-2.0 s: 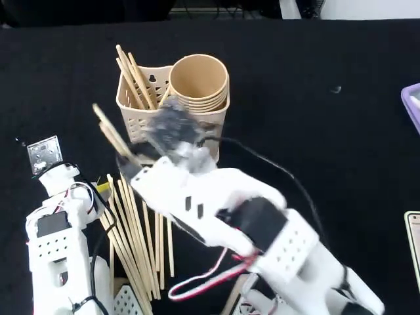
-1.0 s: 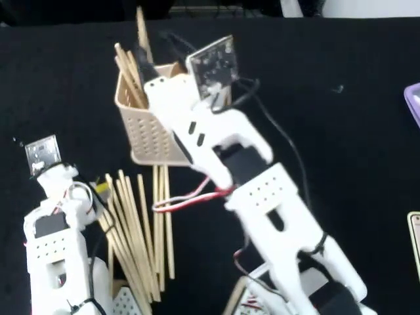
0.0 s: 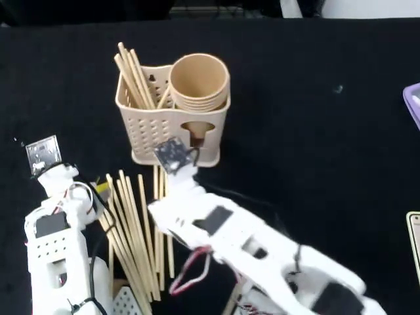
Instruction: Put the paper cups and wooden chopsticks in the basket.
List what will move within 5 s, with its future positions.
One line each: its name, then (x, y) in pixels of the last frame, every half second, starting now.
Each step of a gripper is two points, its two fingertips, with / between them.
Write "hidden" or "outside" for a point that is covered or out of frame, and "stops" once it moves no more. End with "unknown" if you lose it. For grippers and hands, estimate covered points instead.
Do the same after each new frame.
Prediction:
wooden chopstick: (169, 220) (169, 220) (176, 220) (180, 221) (164, 192) (134, 122) (139, 59) (140, 62) (141, 81) (142, 93) (142, 93)
wooden chopstick: (157, 218) (161, 218) (171, 220) (175, 220) stops
left gripper: (89, 220)/(95, 218) (89, 220)/(95, 218) (89, 220)/(95, 218) (89, 220)/(95, 218) (89, 220)/(95, 218) (89, 220)/(95, 218) (89, 220)/(95, 218) (89, 220)/(95, 218) (89, 220)/(95, 218) (84, 219)/(90, 217) (76, 219)/(82, 216)
right gripper: (159, 222)/(184, 209) (161, 222)/(179, 215) (171, 223)/(180, 219) (179, 225)/(185, 219) (165, 200)/(173, 194) (128, 124)/(140, 118) (132, 61)/(145, 56) (134, 112)/(149, 104) (136, 191)/(154, 179) (136, 245)/(155, 230) (140, 252)/(157, 238)

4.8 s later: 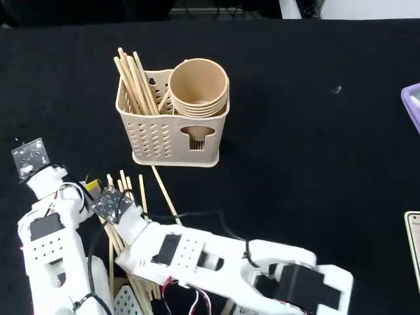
wooden chopstick: (177, 220) (177, 220) (177, 220) (177, 220) (177, 220) (180, 218) (182, 217) (183, 214) (184, 213) (212, 221) (212, 223)
wooden chopstick: (149, 235) (163, 231) (178, 230) (178, 230) (178, 230) (179, 226) (180, 222) (179, 217) (179, 212) (201, 219) (202, 219)
wooden chopstick: (141, 236) (150, 232) (157, 228) (162, 227) (163, 227) (168, 229) (173, 230) stops
wooden chopstick: (135, 230) (142, 228) (150, 227) (152, 229) stops
wooden chopstick: (135, 240) (140, 238) (144, 236) (144, 238) (144, 238) (144, 239) stops
right gripper: (135, 255)/(152, 239) (148, 248)/(164, 236) (159, 245)/(170, 237) (165, 245)/(176, 236) (167, 244)/(179, 235) (174, 239)/(184, 231) (180, 234)/(189, 226) (185, 228)/(193, 222) (190, 224)/(197, 217) (216, 232)/(223, 224) (207, 229)/(217, 220)

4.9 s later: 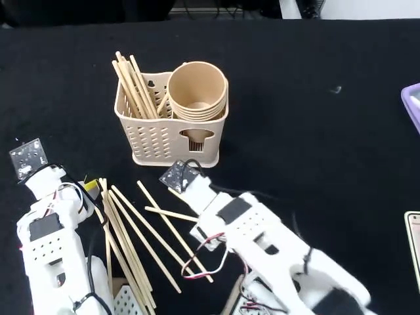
wooden chopstick: (213, 224) (206, 216) (190, 186) (161, 123) (132, 60) (125, 58) (129, 84) (135, 105) stops
wooden chopstick: (202, 220) (204, 215) (193, 186) (163, 124) (133, 61) (126, 59) (129, 85) (134, 107) stops
wooden chopstick: (175, 232) (175, 232) (175, 232) (175, 232) (175, 232) (175, 232) (175, 232) (175, 232) (175, 232) (177, 231) (188, 230)
wooden chopstick: (154, 232) (154, 232) (154, 232) (154, 232) (154, 232) (154, 232) (154, 232) (154, 232) (155, 231) (165, 229) (182, 224)
right gripper: (207, 231)/(218, 222) (204, 222)/(212, 214) (189, 191)/(197, 185) (157, 129)/(168, 123) (125, 66)/(138, 60) (120, 66)/(132, 59) (135, 154)/(150, 143) (151, 238)/(171, 222) (159, 243)/(178, 227) (168, 235)/(178, 228) (184, 230)/(190, 224)

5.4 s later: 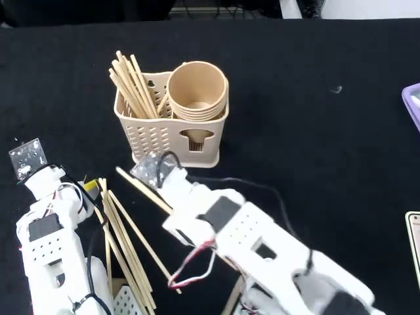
wooden chopstick: (177, 219) (148, 121) (138, 77) (135, 56) (140, 75) (144, 93) stops
wooden chopstick: (175, 215) (146, 119) (136, 74) (132, 54) (132, 83) (133, 112) stops
wooden chopstick: (144, 242) (144, 242) (144, 242) (144, 242) (144, 242) (144, 242) (144, 242) (144, 242) (144, 242) (147, 240) (156, 235)
wooden chopstick: (108, 239) (108, 239) (108, 239) (108, 239) (108, 239) (108, 239) (108, 239) (108, 239) (108, 239) (115, 237) (142, 231)
wooden chopstick: (122, 256) (122, 256) (122, 256) (122, 256) (122, 256) (122, 256) (122, 256) (122, 256) (122, 256) (128, 256) (157, 252)
wooden chopstick: (128, 248) (128, 248) (128, 248) (128, 248) (128, 248) (128, 248) (128, 248) (128, 248) (128, 248) (129, 246) (133, 240)
left gripper: (75, 219)/(81, 216) (78, 217)/(85, 214) (85, 214)/(91, 212) (89, 211)/(96, 209) (83, 212)/(90, 209) (77, 212)/(83, 209) (70, 213)/(76, 210) (57, 213)/(64, 211) (37, 218)/(43, 214) stops
right gripper: (178, 225)/(185, 219) (147, 134)/(158, 127) (134, 86)/(145, 80) (127, 71)/(139, 65) (129, 144)/(143, 134) (131, 217)/(147, 203) (119, 249)/(135, 235) (110, 247)/(133, 231) (108, 250)/(130, 235) (119, 247)/(135, 236) (148, 233)/(157, 226)

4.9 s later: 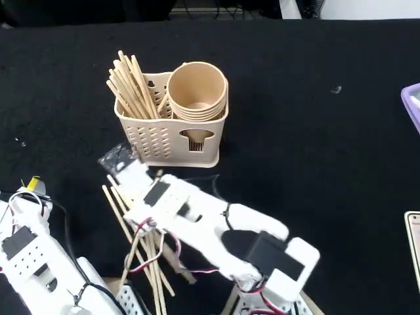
wooden chopstick: (140, 231) (151, 230) (162, 229) (173, 228) (173, 228) (173, 228) (171, 228) (178, 242) (181, 245) stops
wooden chopstick: (151, 255) (180, 239) (210, 224) (240, 208) stops
right gripper: (146, 232)/(155, 226) (158, 238)/(165, 226) (171, 243)/(175, 226) (184, 248)/(186, 226) (184, 248)/(186, 223) (186, 251)/(182, 226) (178, 245)/(173, 224) (178, 248)/(176, 236) (186, 260)/(184, 249) (188, 264)/(186, 249) (185, 260)/(184, 241)

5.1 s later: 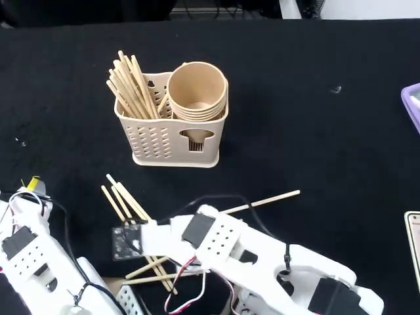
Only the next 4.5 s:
wooden chopstick: (158, 229) (158, 229) (158, 232) (154, 231) (155, 230) (155, 230) (155, 230) (154, 232) (154, 235) (153, 237)
wooden chopstick: (182, 248) (182, 248) (182, 252) (189, 247) (209, 248) (213, 248) hidden hidden hidden hidden
right gripper: (185, 259)/(184, 240) (175, 274)/(175, 249) (178, 266)/(177, 255) (186, 251)/(188, 243) (184, 251)/(188, 233) (182, 251)/(187, 229) (179, 244)/(183, 225) (177, 237)/(181, 220) (175, 229)/(179, 214) (174, 222)/(177, 208)

